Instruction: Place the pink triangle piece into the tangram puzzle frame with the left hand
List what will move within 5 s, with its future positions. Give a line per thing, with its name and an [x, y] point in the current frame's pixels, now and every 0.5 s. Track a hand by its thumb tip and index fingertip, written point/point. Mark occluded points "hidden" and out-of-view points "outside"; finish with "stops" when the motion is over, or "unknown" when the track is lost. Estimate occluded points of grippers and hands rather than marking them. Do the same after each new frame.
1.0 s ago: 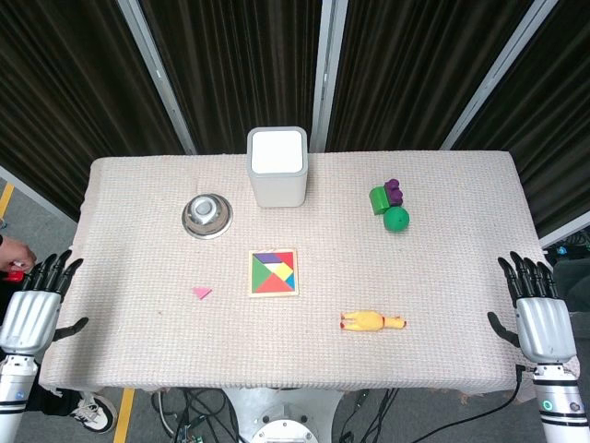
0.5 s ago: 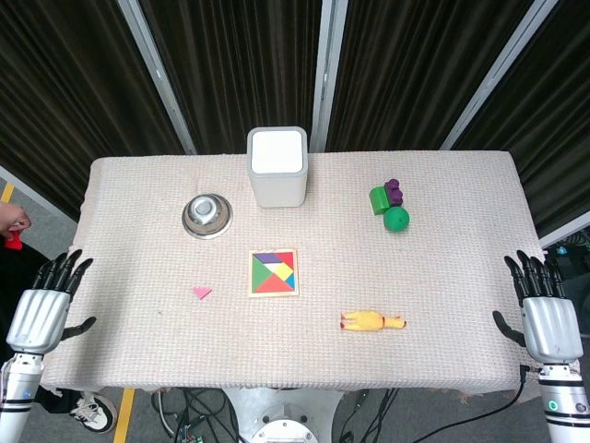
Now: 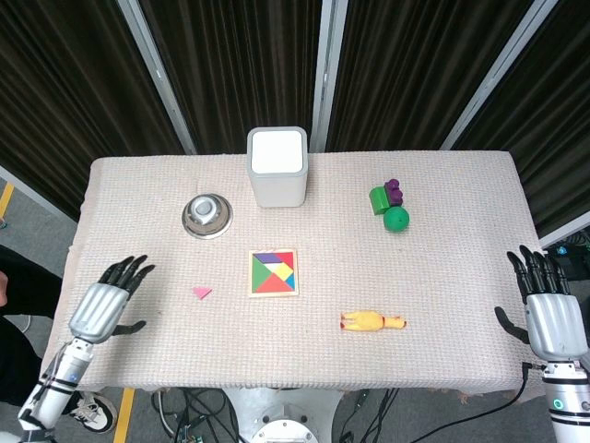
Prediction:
pink triangle piece: [202, 293] [202, 293] [202, 293] [202, 293] [202, 293] [202, 293] [202, 293] [202, 293] [203, 292] [206, 290] [219, 286]
left robot hand: [145, 322]/[154, 266] [193, 319]/[208, 269] [198, 308]/[212, 272] [198, 300]/[207, 279] [199, 302]/[206, 283] [201, 302]/[206, 284] [201, 301]/[206, 286] [202, 300]/[206, 287] [203, 300]/[206, 287] [206, 299]/[210, 285] [219, 293]/[223, 280]
right robot hand: [497, 307]/[509, 252] [501, 305]/[513, 250] [504, 306]/[516, 250] [505, 307]/[518, 251] stops

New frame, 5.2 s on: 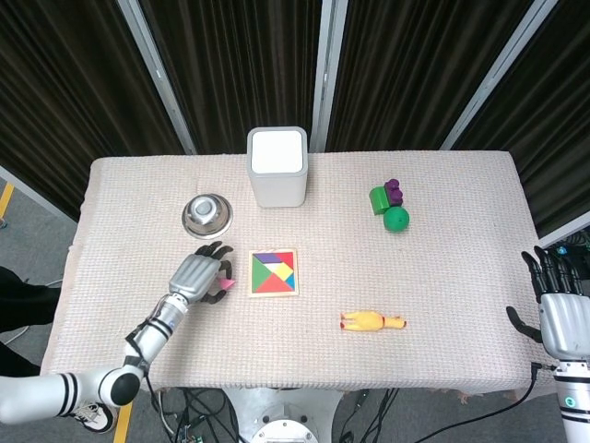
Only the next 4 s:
pink triangle piece: [225, 283] [249, 277] [264, 272] [269, 269] stops
left robot hand: [225, 291]/[229, 278] [248, 284]/[253, 271] [262, 280]/[266, 266] [269, 277]/[272, 263] [270, 274]/[273, 261] [272, 272]/[274, 259] [274, 271]/[277, 256] [274, 269]/[280, 248] [240, 272]/[249, 239]
right robot hand: [509, 307]/[523, 252] [514, 306]/[532, 251] [522, 307]/[542, 252] [528, 307]/[549, 253] [530, 307]/[550, 252] [531, 308]/[551, 252] [532, 308]/[553, 253] [530, 308]/[552, 253] [526, 308]/[547, 253]

